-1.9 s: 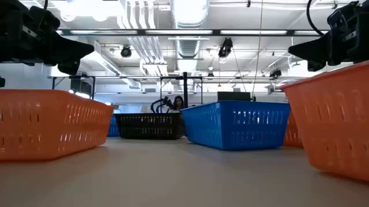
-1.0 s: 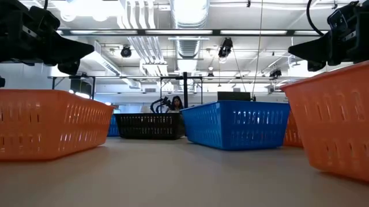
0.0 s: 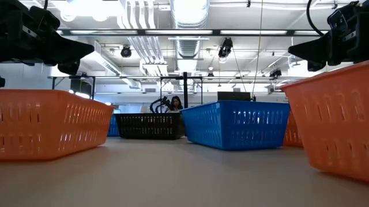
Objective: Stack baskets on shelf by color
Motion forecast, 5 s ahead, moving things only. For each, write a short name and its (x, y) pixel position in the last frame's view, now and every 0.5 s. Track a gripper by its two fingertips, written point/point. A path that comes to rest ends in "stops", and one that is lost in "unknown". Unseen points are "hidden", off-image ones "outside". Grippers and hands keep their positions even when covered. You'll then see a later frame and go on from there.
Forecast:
orange plastic basket: (322, 124) (322, 124) (322, 124) (322, 124) (322, 124) (322, 124) (322, 124) (309, 109) (295, 93) (281, 65) (289, 104)
robot's right gripper: (289, 60)/(289, 60) (289, 60)/(289, 60) (289, 60)/(289, 60) (289, 60)/(289, 60) (287, 44)/(287, 44) (284, 50)/(284, 50) (303, 52)/(293, 60) (363, 82)/(334, 89) (345, 111)/(344, 111) (279, 55)/(279, 55) (302, 98)/(302, 98)

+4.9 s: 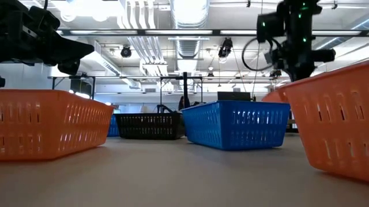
blue plastic basket: (236, 125) (236, 125) (236, 125) (236, 125) (236, 125) (236, 125) (236, 125) (245, 87) (250, 80) (252, 93) (255, 107)
robot's right gripper: (298, 95)/(298, 95) (300, 103)/(300, 103) (301, 95)/(297, 92) (283, 89)/(281, 90) (292, 70)/(288, 73) (276, 62)/(261, 72) (263, 102)/(250, 105) (253, 83)/(253, 83) (254, 72)/(254, 72) (256, 98)/(256, 98) (256, 104)/(256, 104)

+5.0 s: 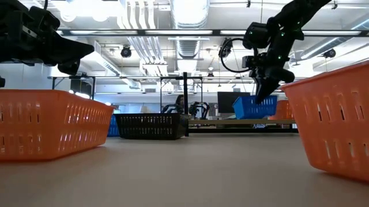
robot's right gripper: (256, 104)/(256, 104) (258, 104)/(256, 103) (268, 84)/(267, 83) (289, 95)/(289, 95) (290, 103)/(290, 103) (290, 100)/(290, 100) (289, 103)/(289, 103) (289, 101)/(289, 101) (262, 98)/(262, 98) (264, 103)/(264, 103) (276, 75)/(276, 75)

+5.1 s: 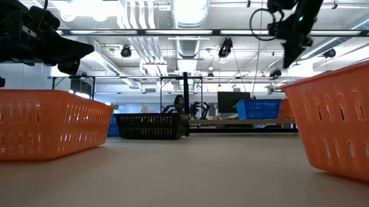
black plastic basket: (152, 126) (152, 126) (152, 126) (152, 126) (152, 126) (152, 126) (152, 126) (152, 126) (152, 126) (163, 119) (176, 110)
robot's right gripper: (285, 70)/(285, 70) (328, 79)/(328, 79) (336, 85)/(336, 85) (333, 84)/(333, 84) (320, 76)/(320, 76) (261, 52)/(261, 52) (217, 75)/(216, 76) (204, 104)/(196, 102) (191, 106)/(182, 101) (182, 118)/(179, 115) (189, 100)/(189, 100)

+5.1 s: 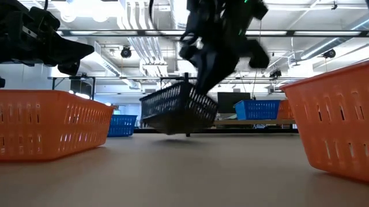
black plastic basket: (179, 109) (230, 79) (223, 106) (221, 110) stops
orange plastic basket: (338, 121) (338, 121) (338, 121) (338, 121) (338, 121) (338, 121) (338, 121) (338, 121) (336, 121) (329, 116) (324, 113)
robot's right gripper: (197, 88)/(197, 88) (235, 60)/(235, 60) (220, 98)/(220, 98) (215, 101)/(214, 100) (223, 80)/(223, 80) (259, 66)/(257, 69) (329, 34)/(324, 40) outside/(341, 32) outside outside/(331, 47) outside/(282, 28)

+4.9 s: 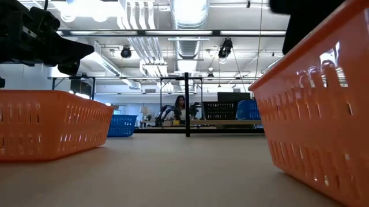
orange plastic basket: (324, 113) (324, 113) (327, 110) (329, 108) (320, 72) (292, 29) (280, 52) (291, 75) (293, 91) (295, 97) (297, 101)
robot's right gripper: outside/(290, 15) (248, 33)/(275, 58) (315, 60)/(314, 69) outside outside outside (283, 29)/(283, 29) (290, 64)/(290, 64) (290, 85)/(290, 85) (291, 89)/(291, 89) (296, 93)/(293, 89)

